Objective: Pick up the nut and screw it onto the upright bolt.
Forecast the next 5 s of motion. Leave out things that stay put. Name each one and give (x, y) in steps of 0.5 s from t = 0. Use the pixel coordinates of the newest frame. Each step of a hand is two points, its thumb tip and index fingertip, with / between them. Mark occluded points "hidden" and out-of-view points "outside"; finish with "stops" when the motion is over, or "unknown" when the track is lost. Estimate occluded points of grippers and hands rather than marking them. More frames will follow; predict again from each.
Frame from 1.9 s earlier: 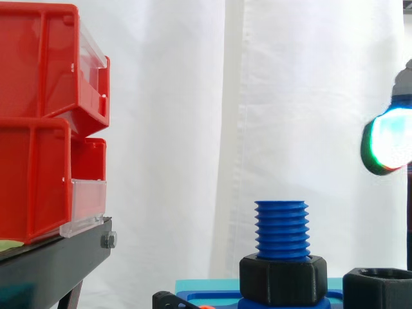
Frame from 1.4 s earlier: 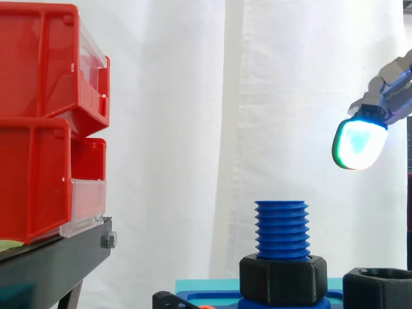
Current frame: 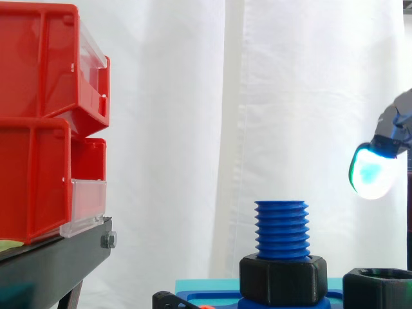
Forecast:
black hex nut: (385, 291) (385, 291) (385, 291) (385, 291) (385, 291) (385, 291) (385, 291) (385, 291) (386, 291) (388, 292) (382, 240)
robot hand with glowing fingertip sensors: (411, 207)/(368, 195) (411, 238)/(366, 223) (411, 265)/(364, 244) (411, 278)/(360, 253) (411, 282)/(357, 256) (411, 286)/(356, 260) (411, 290)/(356, 264) (411, 294)/(356, 268) (411, 297)/(357, 275) (411, 296)/(365, 284) (403, 241)/(360, 239)

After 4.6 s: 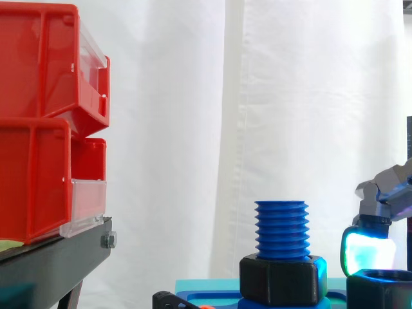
black hex nut: (389, 292) (380, 227) (371, 162) (333, 129) (297, 129) (277, 153) (268, 173) (265, 184) (265, 192) (276, 190) (279, 192)
robot hand with glowing fingertip sensors: (411, 296)/(366, 285) (401, 227)/(359, 227) (391, 158)/(351, 169) (347, 125)/(317, 136) (307, 129)/(285, 134) (287, 155)/(267, 153) (279, 177)/(258, 172) (276, 190)/(254, 187) (277, 202)/(254, 201) (292, 208)/(267, 212) (300, 213)/(275, 221)

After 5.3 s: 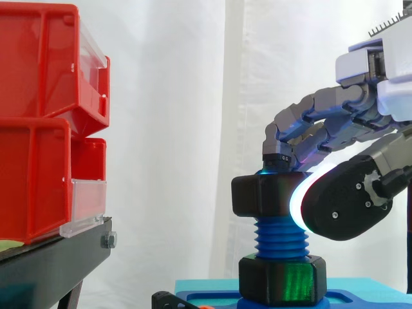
black hex nut: (276, 194) (273, 196) (277, 195) (280, 194) (281, 194) (281, 194) (281, 194) (283, 195) (285, 196) (283, 205) (282, 206)
robot hand with glowing fingertip sensors: (297, 214)/(272, 220) (294, 218)/(266, 221) (299, 233)/(252, 228) (299, 232)/(238, 229) (283, 184)/(229, 206) (271, 167)/(227, 195) (266, 163)/(231, 196) (269, 170)/(237, 200) (273, 178)/(243, 203) (275, 180)/(255, 208) (285, 171)/(274, 205)

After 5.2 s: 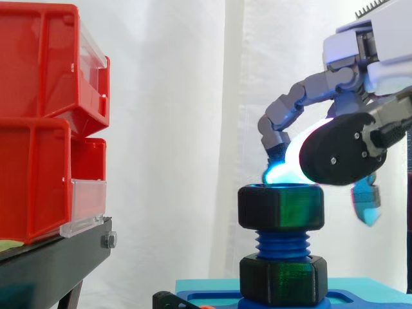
robot hand with glowing fingertip sensors: (292, 165)/(284, 202) (291, 111)/(266, 162) (279, 65)/(239, 136) (238, 53)/(190, 165) (247, 52)/(197, 188) (257, 84)/(213, 208) (264, 120)/(240, 222) (275, 141)/(281, 223) (283, 109)/(284, 188) (272, 52)/(218, 136) (267, 53)/(186, 159)

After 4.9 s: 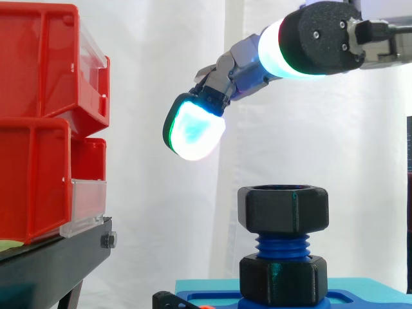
robot hand with glowing fingertip sensors: (264, 53)/(186, 156) (279, 60)/(191, 174) (294, 94)/(205, 204) (297, 105)/(210, 209) (298, 121)/(220, 214) (298, 141)/(234, 220) (298, 154)/(257, 225) (299, 163)/(277, 223) (294, 138)/(258, 196) (286, 91)/(216, 156) (277, 53)/(171, 153)

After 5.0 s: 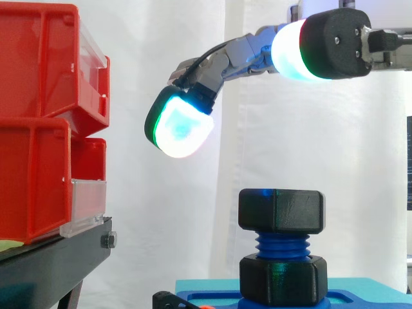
robot hand with glowing fingertip sensors: (277, 53)/(171, 153) (294, 89)/(187, 196) (303, 127)/(225, 218) (313, 165)/(264, 241) (311, 153)/(261, 227) (304, 119)/(217, 181) (317, 128)/(206, 194) (327, 133)/(209, 207) (328, 150)/(237, 217) (324, 151)/(253, 212) (321, 146)/(265, 204)

